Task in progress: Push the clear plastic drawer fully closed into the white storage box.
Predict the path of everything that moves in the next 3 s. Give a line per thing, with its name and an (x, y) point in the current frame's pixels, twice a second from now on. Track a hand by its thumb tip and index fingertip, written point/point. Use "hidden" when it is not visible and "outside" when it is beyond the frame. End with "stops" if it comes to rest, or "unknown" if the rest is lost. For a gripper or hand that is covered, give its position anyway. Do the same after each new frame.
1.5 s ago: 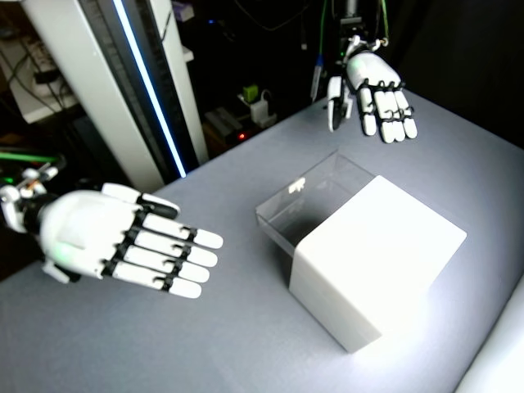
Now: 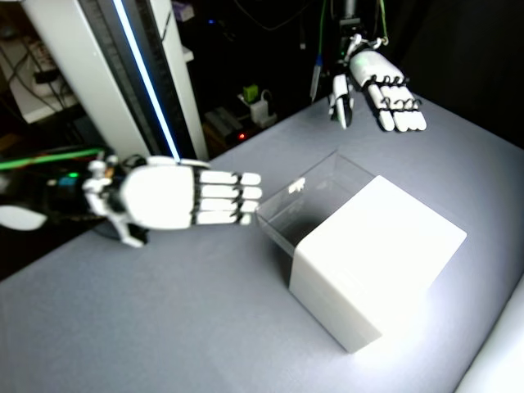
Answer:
clear plastic drawer: (333, 223) (334, 223) (336, 223) (348, 230) (367, 248) (372, 252) (372, 252)
left white robot hand: (208, 165)/(259, 179) (225, 155)/(281, 162) (239, 147)/(299, 149) (246, 154)/(308, 157) (260, 171)/(327, 177) (258, 177)/(323, 187) (230, 166)/(287, 180)
right white robot hand: (344, 126)/(389, 129) (344, 123)/(392, 127) (345, 122)/(395, 125) (351, 124)/(395, 124) stops

